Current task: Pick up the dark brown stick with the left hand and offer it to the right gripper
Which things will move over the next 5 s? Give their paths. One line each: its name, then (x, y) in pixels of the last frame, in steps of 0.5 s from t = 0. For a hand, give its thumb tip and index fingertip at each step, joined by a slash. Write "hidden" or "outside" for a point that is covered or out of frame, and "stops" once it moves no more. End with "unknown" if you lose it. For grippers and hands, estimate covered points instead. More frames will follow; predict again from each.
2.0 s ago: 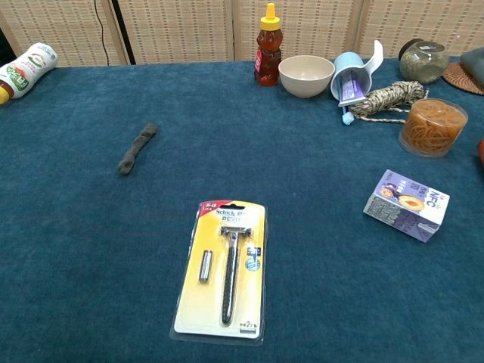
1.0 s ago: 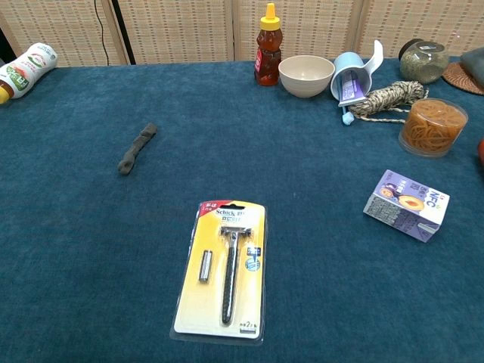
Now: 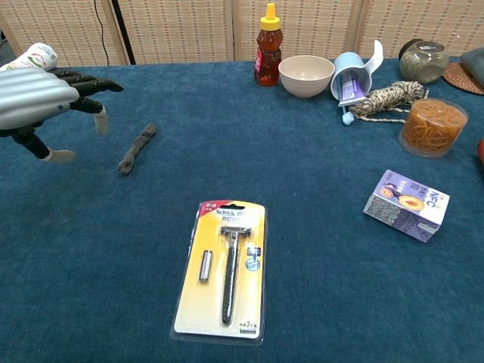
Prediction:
dark brown clay stick: (138, 149) (138, 149) (138, 149) (139, 149) (141, 148) (116, 157) (106, 161) (116, 171) (120, 175) stops
left robot hand: (75, 156)/(102, 135) (102, 164)/(124, 148) (118, 170)/(134, 156) (124, 170)/(138, 158) (130, 168)/(138, 157) (107, 177)/(112, 165) (100, 173)/(110, 169) (109, 166)/(139, 138) (92, 156)/(117, 137) (81, 158)/(96, 150) (93, 163)/(106, 154)

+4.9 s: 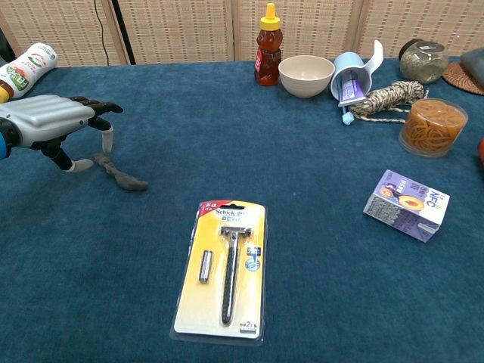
dark brown clay stick: (120, 175) (119, 175) (122, 175) (122, 175) (118, 168) (113, 135) (127, 99) (165, 62) (206, 45) (249, 48) (271, 53)
left robot hand: (92, 163)/(107, 154) (96, 163)/(104, 157) (100, 165)/(107, 158) (101, 165)/(107, 159) (99, 152)/(106, 145) (94, 118)/(100, 112) (106, 79)/(114, 73) (142, 37)/(150, 31) (185, 16)/(192, 8) (226, 16)/(234, 7) (249, 18)/(256, 9)
right robot hand: outside outside outside outside outside outside outside outside (424, 65)/(404, 36) (376, 99)/(360, 78) (356, 83)/(343, 88)

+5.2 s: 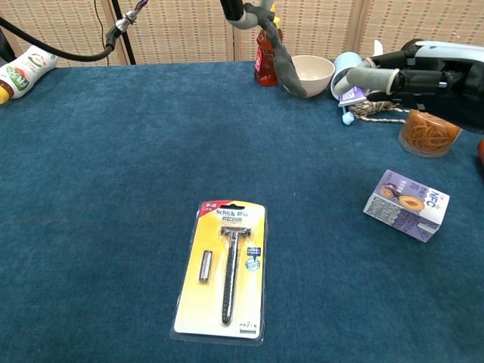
dark brown clay stick: (280, 54) (292, 59) (302, 62) (308, 65) (311, 65) (314, 63) (313, 63) (313, 64) (312, 61) (311, 58) (309, 54)
left robot hand: (258, 19)/(265, 10) (271, 23)/(278, 14) (283, 25)/(290, 16) (295, 29)/(301, 20) (297, 30)/(304, 21) (301, 28)/(308, 20) (299, 30)/(306, 21) (298, 32)/(305, 24) (296, 26)/(303, 18) (294, 18)/(300, 11) (277, 0)/(284, 0)
right robot hand: (348, 76)/(336, 92) (339, 108)/(328, 95) (330, 107)/(320, 94) (323, 108)/(316, 95) (321, 113)/(318, 96) (318, 113)/(317, 97) (316, 113)/(319, 98) (315, 114)/(321, 99) (318, 116)/(324, 101) (323, 118)/(327, 104) (330, 123)/(336, 107)

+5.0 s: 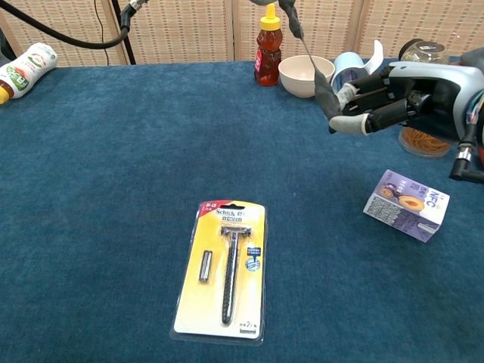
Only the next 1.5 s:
dark brown clay stick: (309, 54) (339, 101) (346, 110) (353, 114)
right robot hand: (330, 123)/(336, 107) (343, 130)/(348, 113) (350, 136)/(355, 119) (357, 139)/(361, 123)

